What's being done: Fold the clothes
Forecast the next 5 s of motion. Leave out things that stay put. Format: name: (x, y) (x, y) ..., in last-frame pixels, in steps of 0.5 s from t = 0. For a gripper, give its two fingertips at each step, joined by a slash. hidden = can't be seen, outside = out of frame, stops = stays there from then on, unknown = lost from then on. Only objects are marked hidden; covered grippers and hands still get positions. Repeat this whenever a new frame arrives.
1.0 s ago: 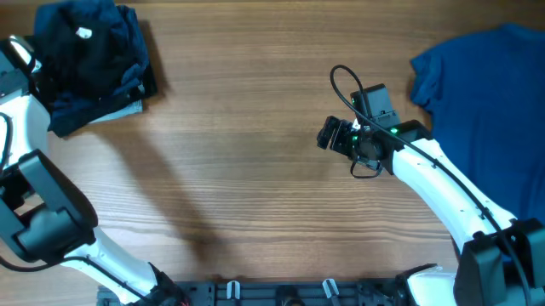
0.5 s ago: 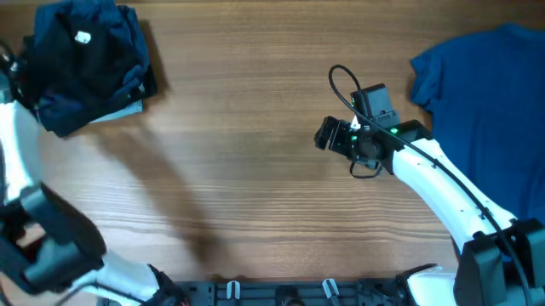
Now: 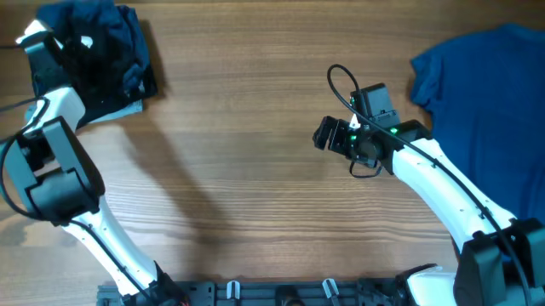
robot's left gripper: (76, 44)/(76, 44) (94, 13)/(94, 13) (74, 30)/(111, 10) (142, 71)/(188, 70) (165, 139)/(212, 151) (175, 138)/(218, 146) (179, 146)/(221, 151) (179, 146)/(221, 151) (179, 146)/(221, 151) (179, 146)/(221, 151) (180, 158)/(221, 170)
robot's right gripper: (316, 138)/(351, 151) (314, 139)/(348, 152) (314, 139)/(349, 151) (365, 149)/(408, 164) (393, 163)/(430, 182) (399, 155)/(436, 175) (425, 156)/(459, 183) (413, 150)/(451, 161) stops

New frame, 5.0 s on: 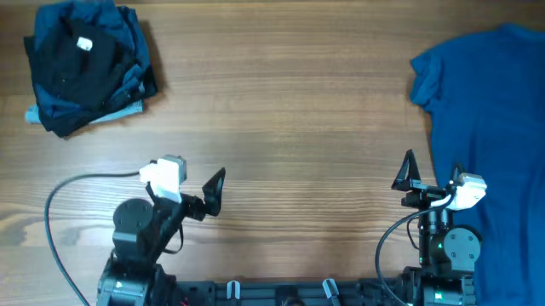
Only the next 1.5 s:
robot's left gripper: (180, 158)/(221, 170) (162, 158)/(205, 167) (142, 162)/(186, 162) (142, 162)/(186, 162)

